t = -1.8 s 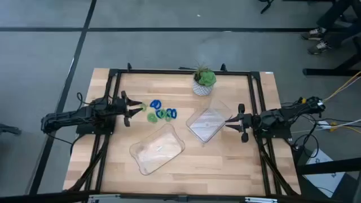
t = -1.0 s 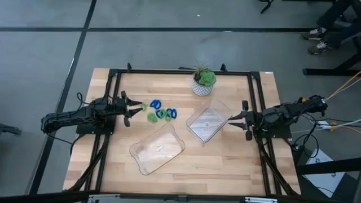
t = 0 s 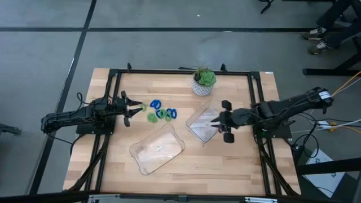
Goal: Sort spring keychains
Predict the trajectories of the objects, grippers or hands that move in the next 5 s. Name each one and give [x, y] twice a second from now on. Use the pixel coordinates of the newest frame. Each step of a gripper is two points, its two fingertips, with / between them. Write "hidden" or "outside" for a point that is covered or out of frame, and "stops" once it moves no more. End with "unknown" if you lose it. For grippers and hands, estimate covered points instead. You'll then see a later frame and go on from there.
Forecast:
blue spring keychain: [174, 113] [174, 113] [174, 113] [174, 113] [174, 113] [174, 113] [174, 113] [174, 113] [175, 114] [179, 109] [175, 101]
robot's right gripper: [211, 125]/[211, 122] [188, 105]/[189, 103] [175, 104]/[176, 101] [173, 104]/[174, 102] [176, 104]/[177, 101] [176, 105]/[178, 98] [174, 112]/[175, 105] [174, 114]/[175, 106] [176, 111]/[176, 108] [180, 106]/[180, 105] [176, 96]/[176, 95]

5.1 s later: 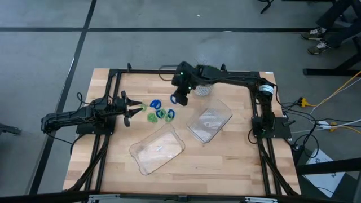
blue spring keychain: [174, 99] [179, 89] [194, 87] [202, 96] [202, 100] [201, 103] [201, 106] [201, 109] [203, 114] [205, 119] [207, 122]
robot's right gripper: [174, 94]/[174, 94] [175, 85]/[175, 85] [193, 79]/[193, 79] [204, 90]/[204, 90] [201, 96]/[201, 96] [200, 98]/[200, 98] [199, 102]/[199, 101] [201, 103]/[201, 103] [209, 108]/[209, 108] [211, 109]/[212, 108] [209, 110]/[210, 105]

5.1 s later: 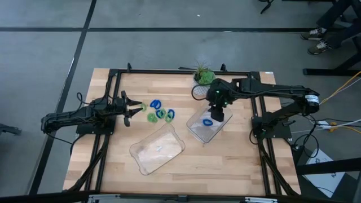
robot's left gripper: [143, 103]/[143, 108] [143, 103]/[143, 108] [142, 102]/[142, 105] [145, 110]/[144, 113] [152, 101]/[154, 105] [155, 104]/[158, 107] stops
robot's right gripper: [208, 109]/[209, 105] [205, 108]/[207, 104] [203, 106]/[206, 103] [203, 109]/[205, 107] [203, 108]/[205, 105] [195, 103]/[197, 99] [194, 101]/[196, 97] stops

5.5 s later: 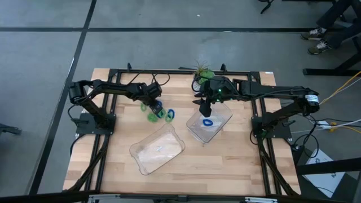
blue spring keychain: [159, 105] [158, 105] [162, 100] [169, 95] [181, 93] [184, 93] [184, 94] [185, 94] [186, 94] [193, 101] [202, 115]
robot's left gripper: [154, 102]/[156, 104] [155, 103]/[155, 103] [156, 100]/[156, 100] [168, 93]/[168, 93] [178, 92]/[178, 92] [180, 92]/[180, 92] [180, 93]/[180, 93] [180, 93]/[180, 93] [180, 91]/[180, 94] [177, 89]/[179, 95] [176, 91]/[178, 97]
robot's right gripper: [193, 99]/[195, 95] [193, 99]/[195, 95] [194, 100]/[195, 95] [190, 97]/[192, 92] [190, 94]/[192, 90] [188, 92]/[190, 89] [187, 91]/[189, 87] [184, 92]/[185, 91] [186, 91]/[186, 91] [192, 98]/[192, 98] [201, 113]/[202, 113]

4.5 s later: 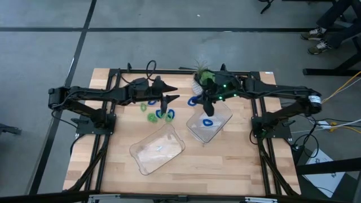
blue spring keychain: [193, 101] [202, 115] [208, 113] [212, 112] [208, 116] stops
robot's left gripper: [177, 89]/[179, 95] [176, 91]/[178, 97] [175, 92]/[177, 98] [175, 93]/[177, 98] [176, 95]/[177, 101] [174, 97]/[176, 102] [174, 97]/[176, 102] [172, 100]/[173, 105] [171, 100]/[173, 105] [171, 100]/[173, 106] [165, 103]/[167, 108]
robot's right gripper: [192, 98]/[192, 98] [201, 113]/[202, 113] [212, 115]/[212, 115] [213, 110]/[213, 110] [213, 111]/[213, 109] [212, 111]/[213, 110] [207, 109]/[207, 108] [213, 111]/[213, 109] [226, 113]/[225, 111] [235, 115]/[234, 113] [228, 110]/[228, 108]

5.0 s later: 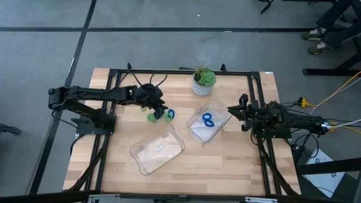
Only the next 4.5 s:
green spring keychain: [143, 107] [143, 107] hidden hidden hidden hidden hidden hidden [151, 101] [157, 92]
robot's left gripper: [165, 103]/[167, 108] [151, 103]/[154, 107] [141, 102]/[143, 107] [142, 104]/[142, 111] [144, 107]/[144, 114] [144, 111]/[144, 114] [144, 113]/[144, 113] [146, 107]/[146, 108] [152, 99]/[152, 99] [156, 91]/[156, 91]

